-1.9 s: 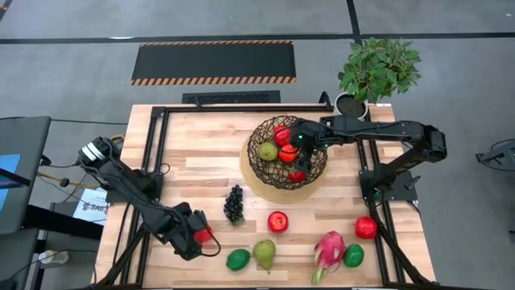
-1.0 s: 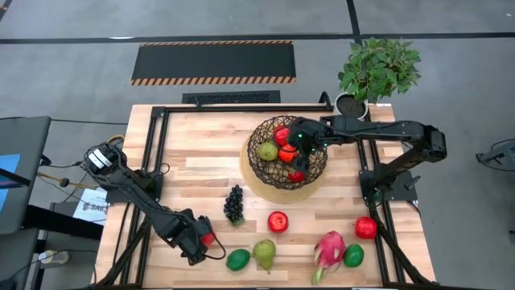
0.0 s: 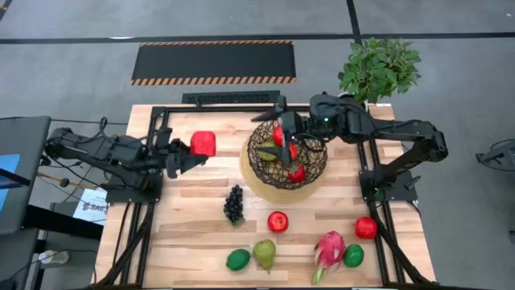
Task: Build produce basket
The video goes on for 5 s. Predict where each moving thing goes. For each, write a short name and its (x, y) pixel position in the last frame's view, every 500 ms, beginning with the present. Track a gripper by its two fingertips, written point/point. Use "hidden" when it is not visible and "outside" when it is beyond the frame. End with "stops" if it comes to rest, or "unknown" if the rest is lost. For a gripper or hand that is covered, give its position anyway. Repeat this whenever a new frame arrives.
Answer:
red bell pepper: (203, 144) (224, 143) (238, 144) (240, 144) (258, 142) (280, 140) (302, 139) (304, 151) stops
robot's left gripper: (207, 152)/(208, 157) (229, 150)/(227, 154) (243, 153)/(241, 157) (245, 153)/(242, 157) (246, 152)/(243, 156) (243, 145)/(243, 151) (232, 150)/(238, 156) (222, 161)/(232, 169) (223, 178)/(234, 188) (221, 200)/(234, 209) (218, 210)/(230, 216)
robot's right gripper: (252, 147)/(251, 119) (244, 155)/(242, 126) (243, 158)/(242, 129) (244, 159)/(242, 131) (244, 155)/(243, 134) (253, 130)/(257, 111) (302, 143)/(310, 129) (304, 160)/(312, 143) stops

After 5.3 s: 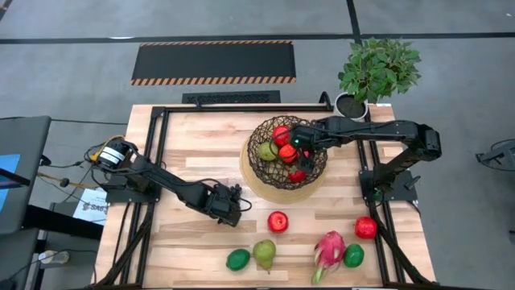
bunch of dark grapes: (233, 205) (233, 198) (232, 153) (215, 118) (217, 119) (217, 129) (220, 134) (220, 133) (227, 121) (249, 108) (277, 126)
robot's left gripper: (222, 212)/(228, 215) (226, 206)/(227, 206) (228, 165)/(228, 165) (221, 129)/(221, 129) (224, 130)/(224, 131) (231, 140)/(231, 140) (233, 142)/(233, 142) (231, 135)/(234, 143) (228, 132)/(234, 144) (226, 133)/(232, 144) (222, 134)/(229, 144)
robot's right gripper: (300, 161)/(306, 142) (290, 156)/(296, 137) (278, 144)/(282, 123) (257, 130)/(255, 107) (241, 124)/(238, 105) (228, 136)/(224, 120) (226, 137)/(224, 127) (226, 127)/(226, 123) (232, 113)/(232, 110) (255, 100)/(256, 96) (283, 125)/(286, 121)

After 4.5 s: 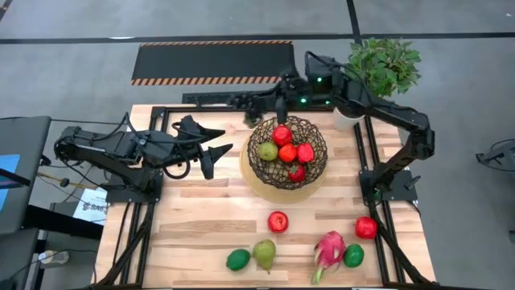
bunch of dark grapes: (249, 108) (277, 126) (293, 138) (300, 147) stops
pink dragon fruit: (328, 253) (328, 253) (328, 253) (328, 253) (328, 253) (328, 253) (328, 253) (328, 253) (328, 253) (319, 243) (318, 209)
robot's left gripper: (226, 133)/(232, 144) (222, 134)/(229, 144) (216, 133)/(223, 143) (216, 133)/(223, 143) (216, 138)/(222, 148) (215, 139)/(221, 150) (216, 140)/(221, 151) (217, 138)/(222, 149) (216, 134)/(222, 145) stops
robot's right gripper: (255, 100)/(256, 96) (283, 125)/(286, 121) (293, 138)/(296, 134) (298, 141)/(304, 133) (301, 155)/(308, 143) (320, 203)/(330, 189) (336, 235)/(353, 229) (324, 256)/(342, 252) (322, 255)/(337, 252) (324, 236)/(325, 235) (329, 210)/(329, 210)

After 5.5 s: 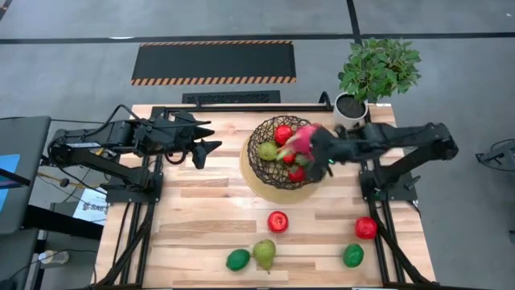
pink dragon fruit: (301, 141) (287, 164) (278, 162) (276, 160) (274, 160) (274, 165) stops
robot's left gripper: (215, 133)/(221, 142) (214, 132)/(221, 140) (213, 130)/(221, 139) (213, 130)/(221, 139) (213, 131)/(220, 140) (213, 131)/(220, 140) (215, 136)/(221, 144) (221, 144)/(228, 153) (230, 148)/(237, 157) stops
robot's right gripper: (310, 152)/(310, 152) (296, 154)/(296, 154) (287, 154)/(287, 154) (285, 150)/(285, 150) (285, 154)/(286, 151) (279, 156)/(283, 146) (311, 155)/(319, 145) (332, 190)/(344, 185) (347, 214)/(360, 212) (359, 223)/(374, 221) (362, 221)/(377, 220)

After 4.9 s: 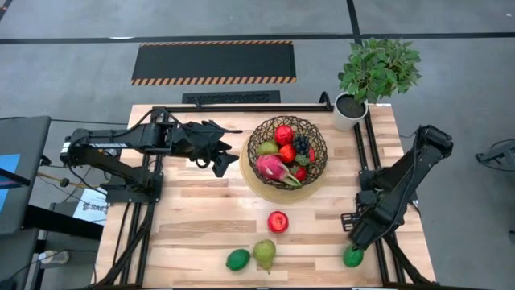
robot's right gripper: (361, 222)/(376, 220) (363, 224)/(379, 222) (370, 230)/(386, 229) (364, 231)/(379, 231) (353, 230)/(367, 230) (340, 234)/(349, 232) (362, 212)/(379, 208) (357, 212)/(374, 212) (354, 218)/(370, 218) (355, 220)/(372, 220) (356, 218)/(368, 218)

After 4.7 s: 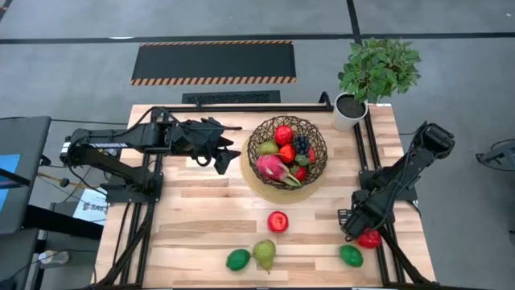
red pomegranate: (369, 237) (368, 237) (368, 236) (368, 236) (367, 236) (367, 236) (367, 237) (367, 236) (367, 236) (367, 237) (361, 230)
robot's right gripper: (356, 220)/(371, 220) (354, 215)/(362, 215) (349, 224)/(366, 221) (361, 229)/(376, 218) (365, 233)/(373, 216) (368, 231)/(374, 211) (365, 228)/(370, 208) (366, 233)/(372, 215) (370, 243)/(376, 225) (370, 247)/(375, 229) (371, 246)/(375, 231)

